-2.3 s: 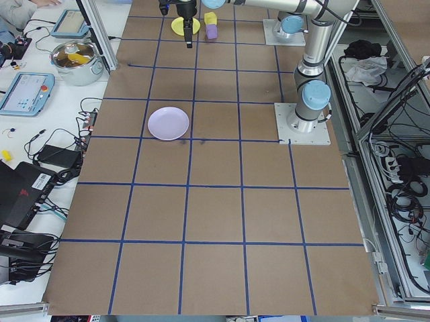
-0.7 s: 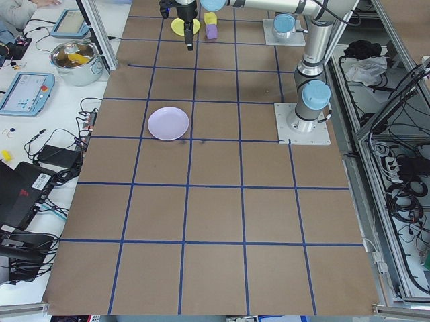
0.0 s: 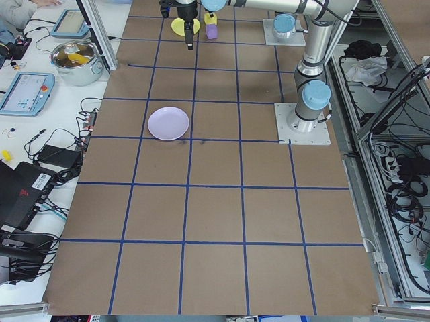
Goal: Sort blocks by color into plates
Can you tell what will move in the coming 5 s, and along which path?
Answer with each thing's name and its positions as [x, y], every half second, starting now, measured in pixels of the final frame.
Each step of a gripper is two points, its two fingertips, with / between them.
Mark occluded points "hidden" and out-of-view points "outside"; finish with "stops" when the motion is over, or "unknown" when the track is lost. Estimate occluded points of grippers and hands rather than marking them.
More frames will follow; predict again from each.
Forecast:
yellow block: [210, 19] [210, 18] [209, 18] [206, 14] [196, 10] [188, 21] [186, 24] stops
right gripper: [212, 17]/[212, 13] [211, 18]/[211, 13] [210, 18]/[210, 14] [206, 16]/[206, 12] [196, 11]/[196, 7] [188, 22]/[188, 18] [186, 23]/[186, 19] [186, 23]/[186, 18] [192, 24]/[192, 20] [202, 28]/[202, 23] [212, 32]/[211, 27]

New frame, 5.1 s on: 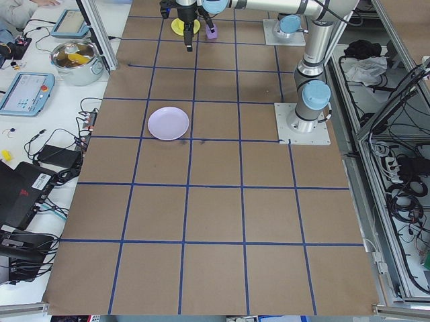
purple block: [212, 32] [209, 34] [207, 35] [206, 42] [209, 59] [212, 75] [210, 77] [209, 79] stops
left gripper: [189, 51]/[189, 46] [190, 51]/[190, 46] [190, 51]/[190, 46] [190, 52]/[190, 46] [191, 52]/[191, 47] [191, 52]/[191, 47] [194, 54]/[194, 49] [196, 56]/[196, 51] [199, 60]/[200, 55] [203, 67]/[203, 61] [206, 73]/[207, 67]
right gripper: [213, 32]/[212, 27] [210, 34]/[210, 30] [207, 36]/[207, 32] [206, 42]/[206, 38] [209, 59]/[209, 55] [212, 74]/[212, 70] outside outside outside outside [200, 4]/[200, 1]

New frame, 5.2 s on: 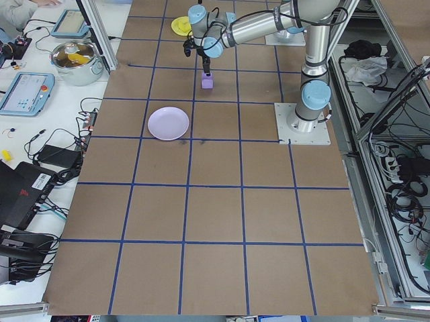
purple block: [208, 80] [208, 80] [208, 80] [208, 80] [201, 82] [190, 91] [179, 103] [169, 115] [165, 118] [162, 121] [161, 122]
left gripper: [208, 76]/[208, 70] [206, 81]/[207, 74] [206, 83]/[206, 76] [206, 82]/[206, 76] [198, 84]/[200, 79] [186, 93]/[188, 88] [175, 105]/[178, 100] [164, 116]/[168, 112] [163, 112]/[166, 107] [161, 107]/[163, 102] [168, 80]/[170, 75]

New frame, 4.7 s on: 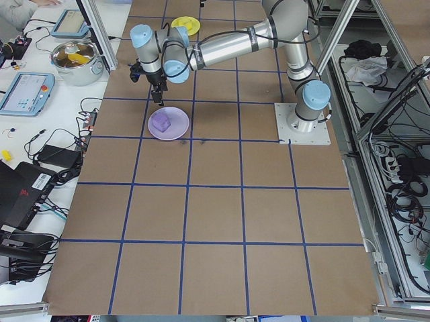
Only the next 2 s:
left gripper: [160, 105]/[163, 100] [173, 66]/[174, 61] [184, 60]/[185, 55] [194, 54]/[195, 49] [202, 50]/[202, 45]

